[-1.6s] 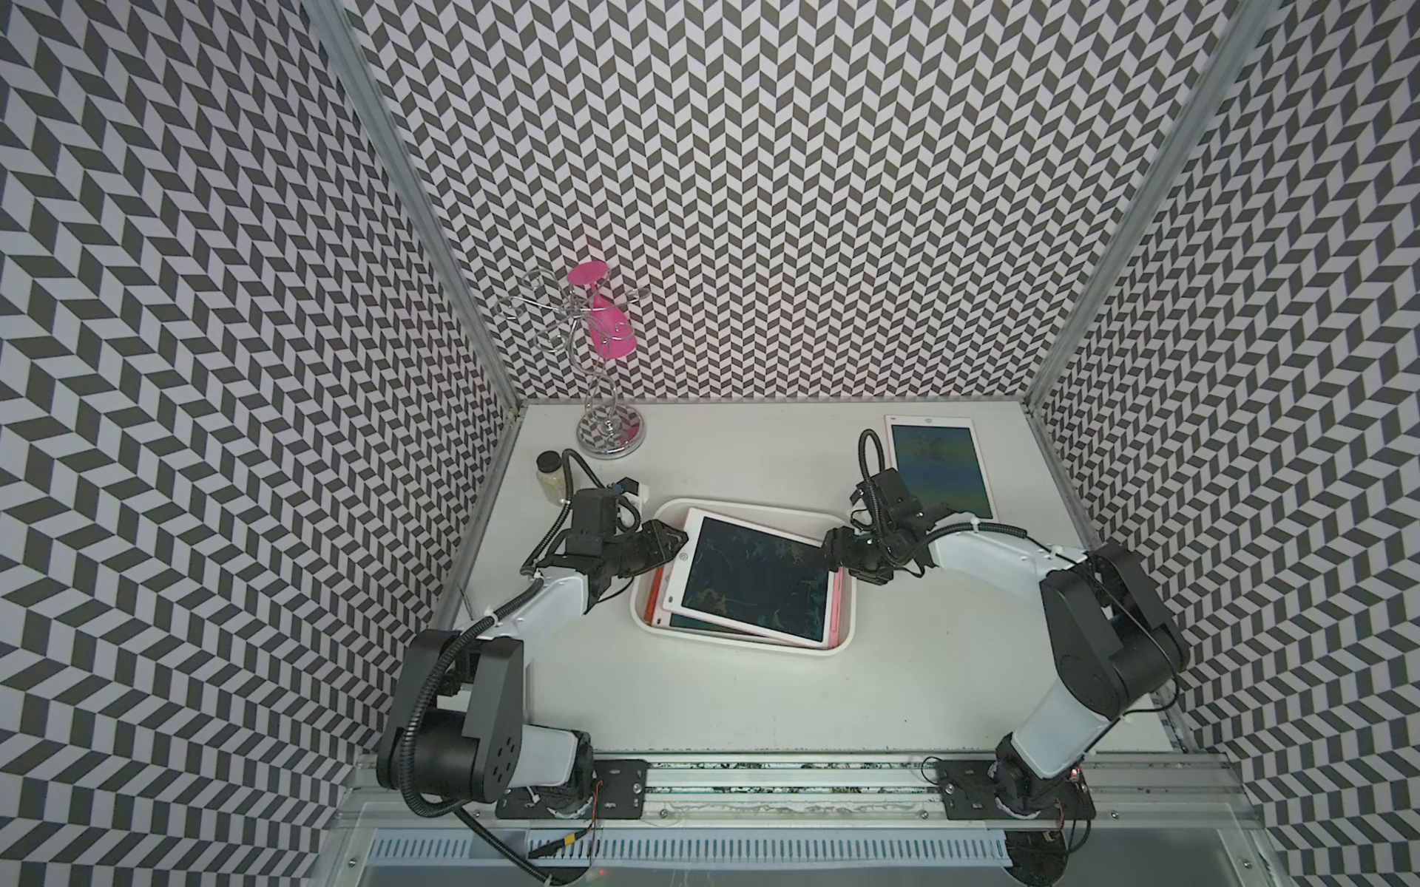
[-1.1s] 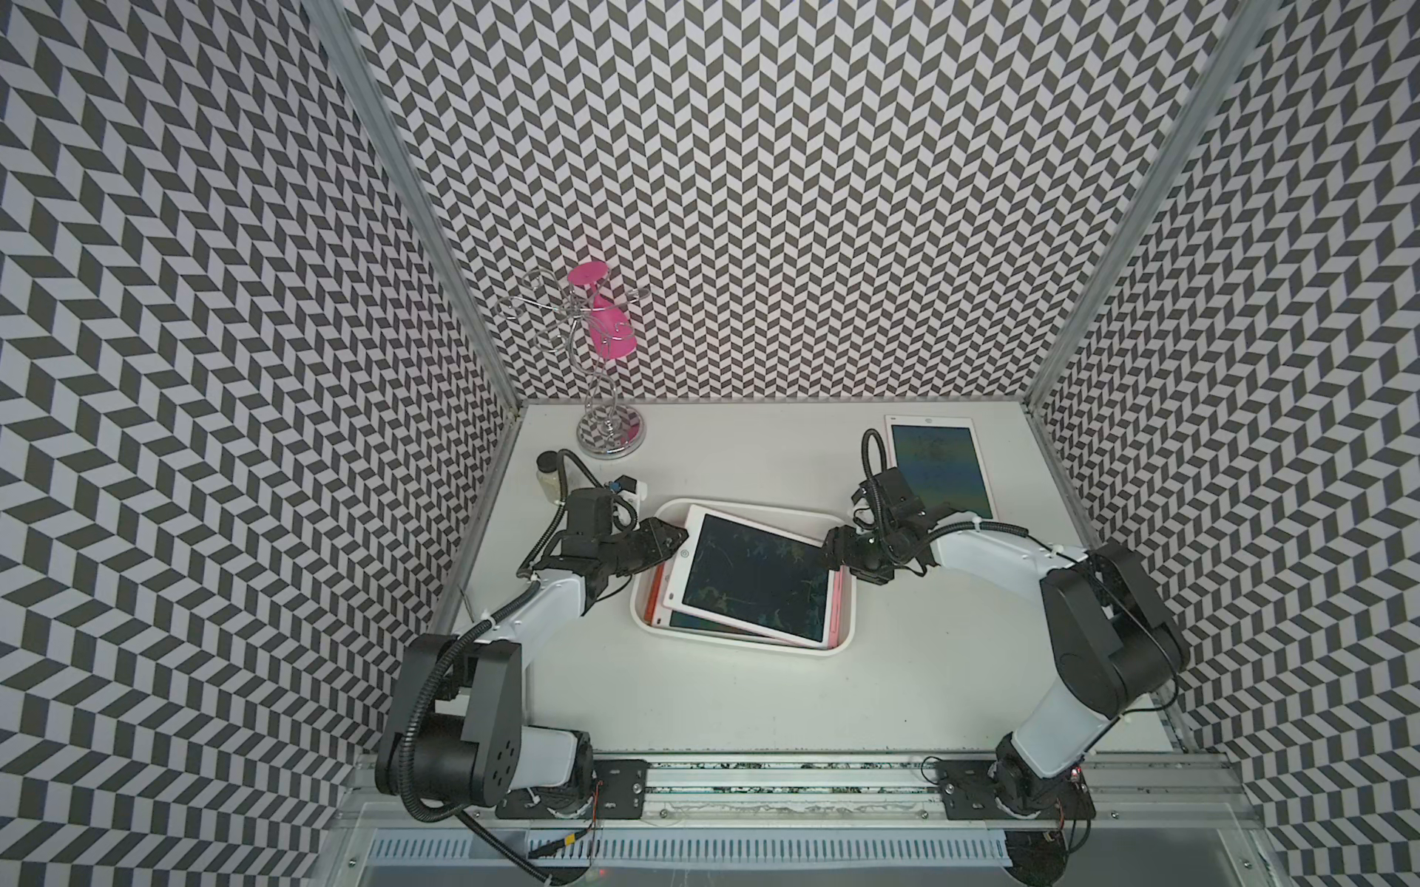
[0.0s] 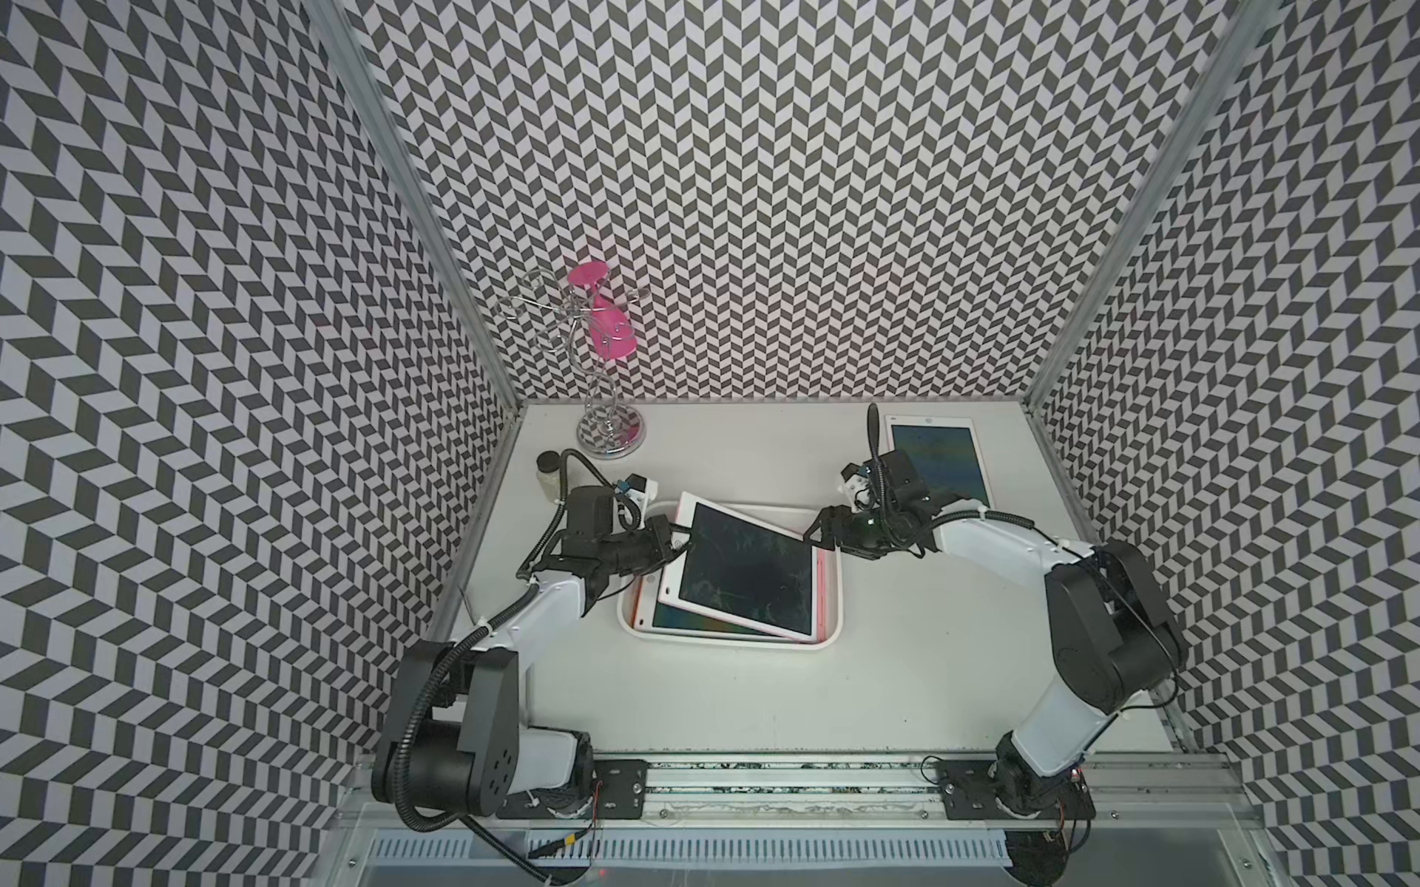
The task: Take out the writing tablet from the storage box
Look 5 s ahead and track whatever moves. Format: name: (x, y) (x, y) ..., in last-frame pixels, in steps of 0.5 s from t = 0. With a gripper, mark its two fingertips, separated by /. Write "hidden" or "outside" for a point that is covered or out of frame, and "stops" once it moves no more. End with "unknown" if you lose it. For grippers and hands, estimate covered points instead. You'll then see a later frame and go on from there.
white and pink tablet with dark screen: (745, 568) (741, 556) (735, 535) (733, 511) (740, 500) (752, 499) (758, 504) (757, 506) (755, 506) (785, 496) (800, 491)
robot's left gripper: (699, 537)/(699, 536) (696, 517)/(697, 517) (689, 508)/(690, 507) (685, 474)/(685, 473) (690, 466)/(690, 466) (704, 470)/(704, 469) (704, 474)/(705, 473) (701, 490)/(705, 483) (692, 484)/(698, 473) (663, 454)/(669, 443) (653, 462)/(660, 451)
robot's right gripper: (805, 539)/(834, 546) (816, 521)/(844, 525) (817, 520)/(845, 524) (819, 528)/(842, 532) (818, 526)/(834, 531) (816, 519)/(828, 525) (823, 516)/(829, 520) (823, 512)/(825, 514) (820, 510)/(821, 511) (843, 499)/(844, 500) (857, 494)/(858, 495)

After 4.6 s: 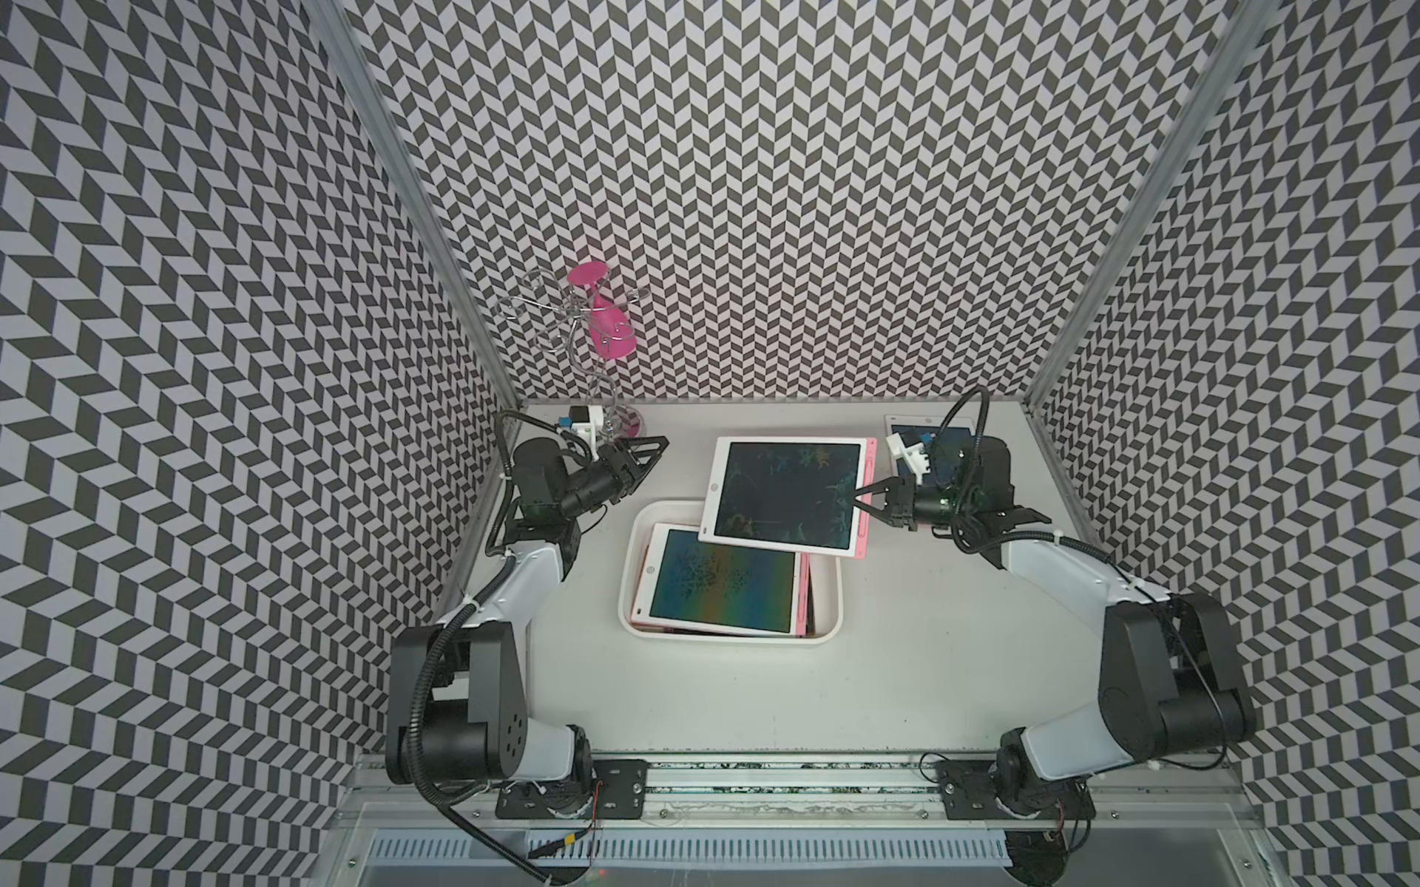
white and pink tablet with dark screen: (790, 495) (801, 490) (820, 471) (833, 462) (836, 456) (836, 452) (828, 451) (822, 448) (826, 448) (829, 444) (833, 434)
robot's left gripper: (660, 451)/(666, 441) (654, 466)/(661, 455) (728, 501)/(736, 491) (755, 499)/(763, 489) (776, 495)/(785, 485) (782, 490)/(789, 480) (786, 482)/(792, 473) (794, 476)/(797, 471) (806, 458)/(806, 458) (804, 460)/(804, 459) (814, 436)/(815, 436)
robot's right gripper: (846, 498)/(847, 499) (859, 494)/(860, 495) (870, 481)/(871, 483) (883, 479)/(883, 481) (889, 476)/(889, 478) (881, 476)/(881, 478) (872, 477)/(871, 479) (867, 480)/(867, 482) (866, 487)/(866, 496) (906, 495)/(914, 518) (930, 489)/(942, 507)

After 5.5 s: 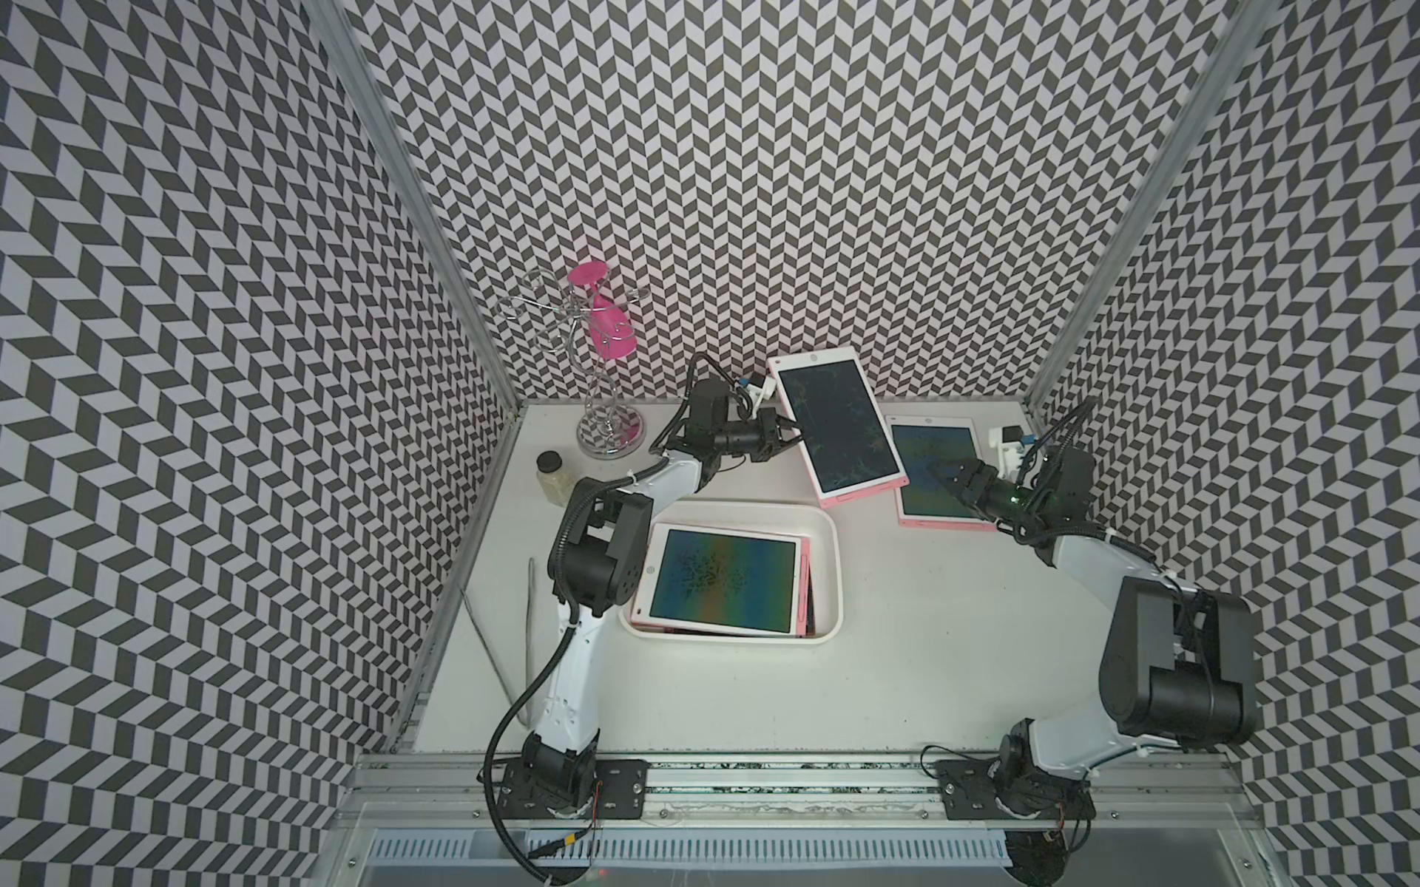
white and pink tablet with dark screen: (837, 424) (828, 424) (827, 443) (825, 463) (831, 467) (835, 473) (837, 474) (840, 470) (846, 471) stops
robot's left gripper: (813, 431)/(813, 431) (804, 425)/(805, 425) (785, 435)/(786, 435) (795, 466)/(795, 466) (801, 464)/(801, 464) (797, 479)/(803, 474) (792, 469)/(805, 461) (796, 464)/(812, 457) (799, 462)/(816, 455) (802, 462)/(820, 455) (813, 477)/(831, 470)
robot's right gripper: (927, 466)/(941, 481) (917, 510)/(934, 528) (924, 501)/(943, 519) (922, 507)/(939, 525) (919, 512)/(937, 530) (919, 516)/(936, 534) (918, 520)/(937, 539) stops

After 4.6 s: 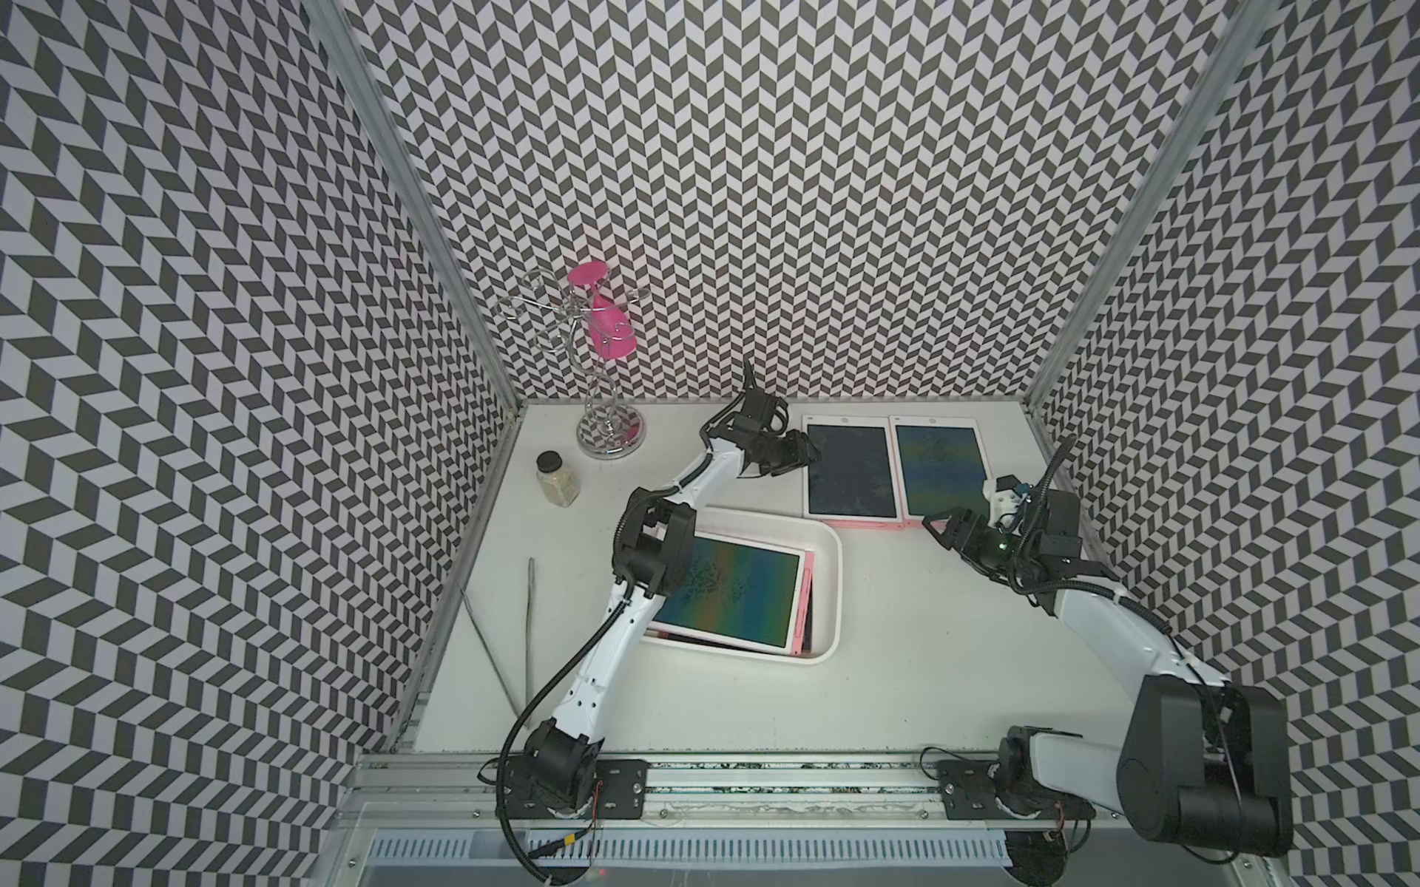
robot's left gripper: (805, 463)/(823, 456) (809, 479)/(827, 473) (740, 454)/(761, 447) (651, 559)/(674, 548) (649, 562)/(671, 551) (634, 571)/(656, 558) (636, 577)/(655, 560) (632, 582)/(651, 564) (622, 568)/(641, 552) (622, 587)/(640, 570) (622, 585)/(641, 568)
robot's right gripper: (923, 521)/(947, 539) (923, 522)/(947, 540) (893, 516)/(922, 529) (821, 553)/(851, 554) (782, 567)/(816, 566) stops

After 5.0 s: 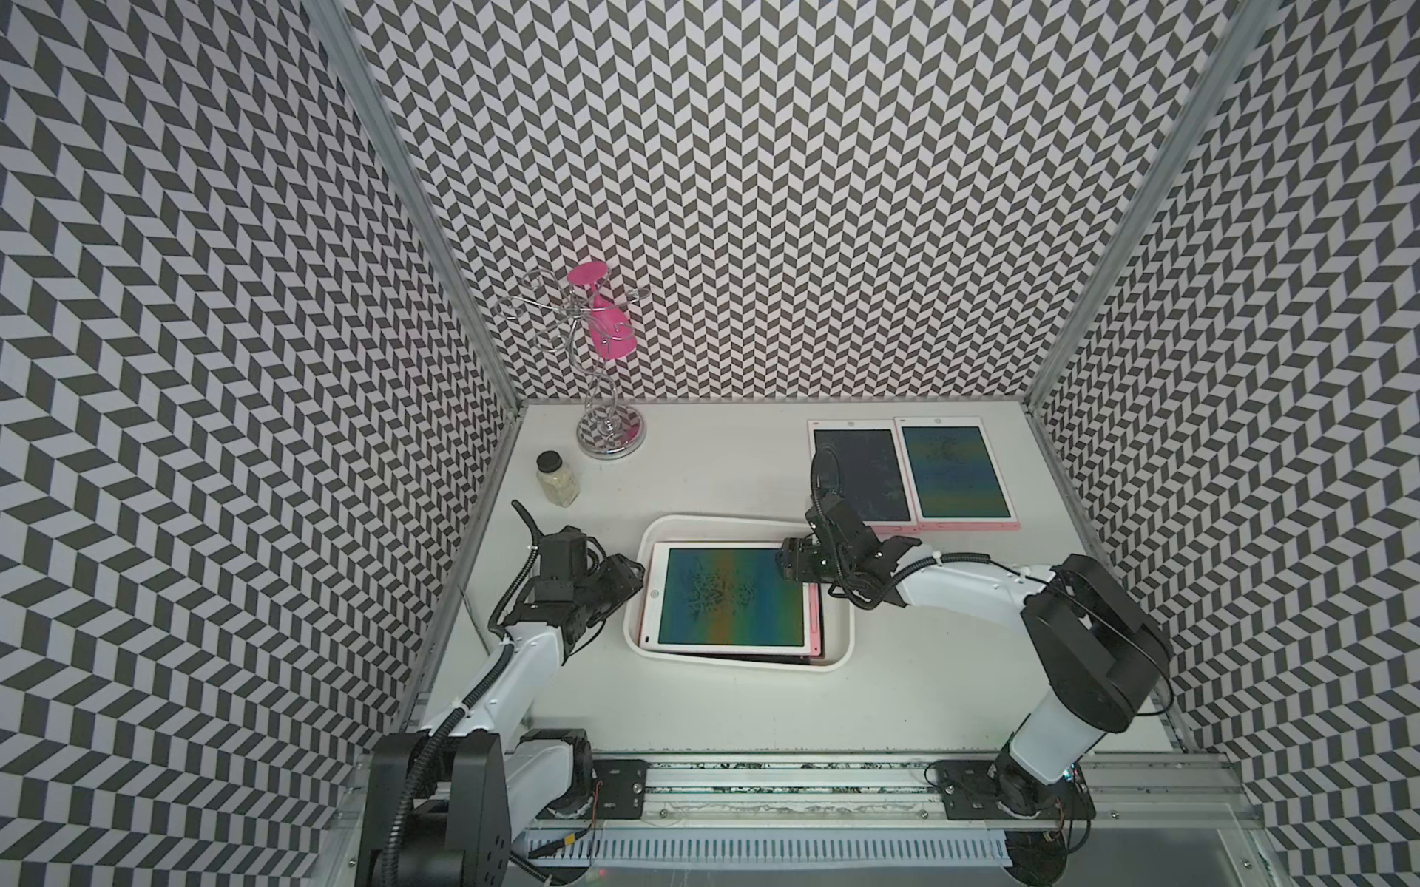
white and pink tablet with rainbow screen: (732, 597) (717, 599) (717, 599) (720, 594) (729, 585) (744, 568) (760, 547) (773, 527) (778, 514) (788, 496) (790, 483)
robot's left gripper: (622, 585)/(641, 568) (619, 581)/(638, 565) (620, 575)/(639, 559) (629, 571)/(648, 556) (630, 550)/(649, 536) (633, 534)/(650, 521) (639, 511)/(657, 497) (641, 522)/(659, 507) (645, 533)/(662, 519) (649, 531)/(665, 517) (681, 527)/(694, 514)
robot's right gripper: (775, 559)/(811, 560) (772, 568)/(794, 569) (777, 579)/(791, 580) (772, 578)/(782, 579) (779, 565)/(780, 566) (802, 547)/(804, 548) (822, 530)/(823, 531) (837, 507)/(838, 509) (839, 502)/(839, 504) (843, 491)/(843, 492) (841, 485)/(841, 487)

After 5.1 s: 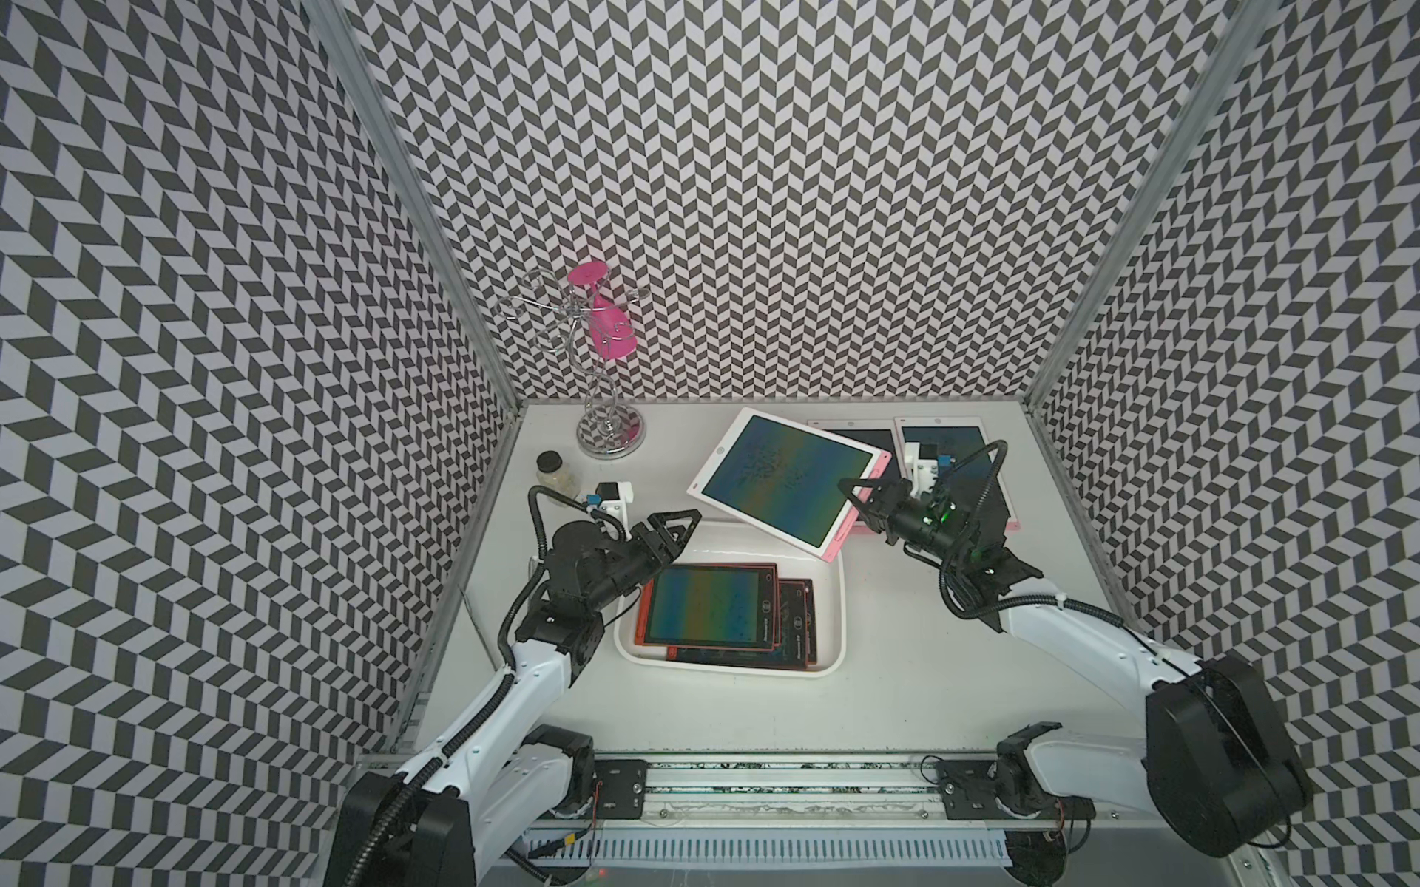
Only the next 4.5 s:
white and pink tablet with rainbow screen: (790, 481) (777, 480) (766, 479) (761, 477) (758, 474) (753, 463) (743, 459) (753, 455) (773, 471) (799, 483)
robot's left gripper: (686, 527)/(699, 514) (692, 526)/(705, 512) (703, 519)/(714, 506) (714, 506)/(724, 495) (719, 498)/(722, 494) (724, 483)/(724, 483) (708, 474)/(708, 474) (726, 459)/(726, 458) (736, 469)/(737, 469) (748, 474)/(748, 474)
robot's right gripper: (838, 484)/(839, 486) (827, 482)/(827, 484) (816, 484)/(817, 486) (811, 484)/(811, 486) (811, 487)/(812, 489) (808, 493)/(810, 505) (843, 498)/(851, 515) (859, 480)/(880, 482) (841, 495)/(856, 494) (839, 500)/(852, 500)

